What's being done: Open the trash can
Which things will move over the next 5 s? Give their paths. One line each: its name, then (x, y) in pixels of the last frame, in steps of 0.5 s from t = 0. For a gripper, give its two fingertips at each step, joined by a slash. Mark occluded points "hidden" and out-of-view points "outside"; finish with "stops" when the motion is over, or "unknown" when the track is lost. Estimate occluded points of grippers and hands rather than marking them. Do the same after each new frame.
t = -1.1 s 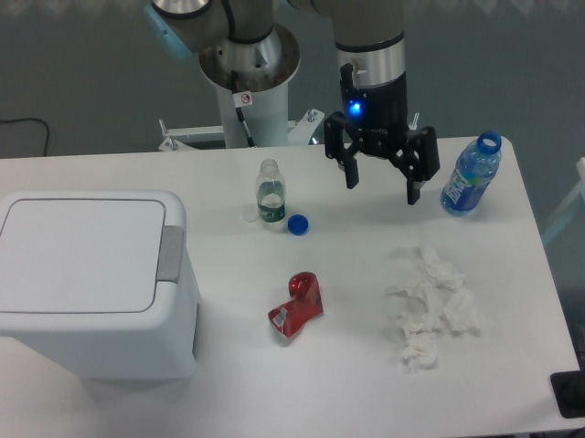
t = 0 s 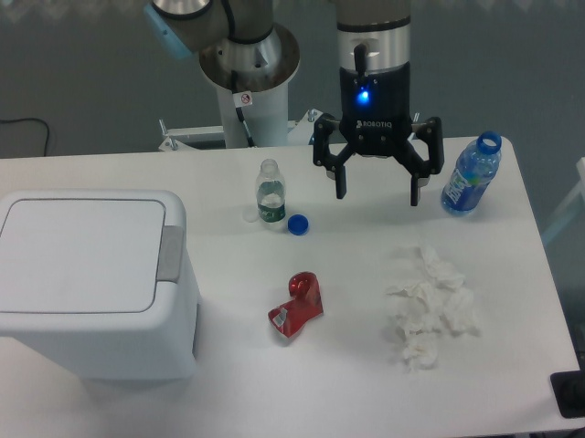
gripper: (414, 201)/(346, 195) (382, 209)/(308, 208) (329, 237)/(255, 235) (269, 267)/(198, 258) (257, 268)/(187, 258) (248, 268)/(178, 259) (236, 268)/(167, 258) (240, 267)/(170, 257) (250, 266)/(180, 257) stops

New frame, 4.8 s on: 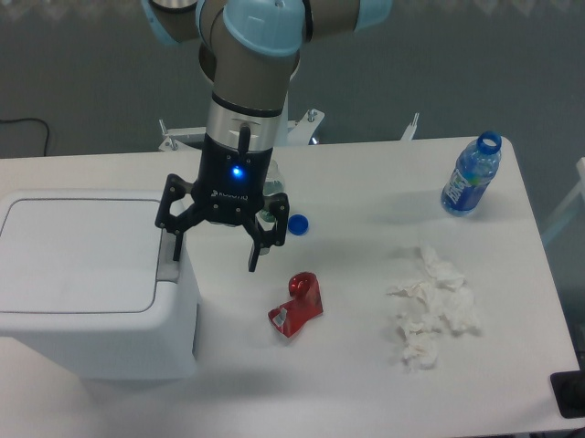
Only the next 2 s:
white trash can lid: (80, 255) (80, 255) (80, 255) (31, 241) (9, 235)

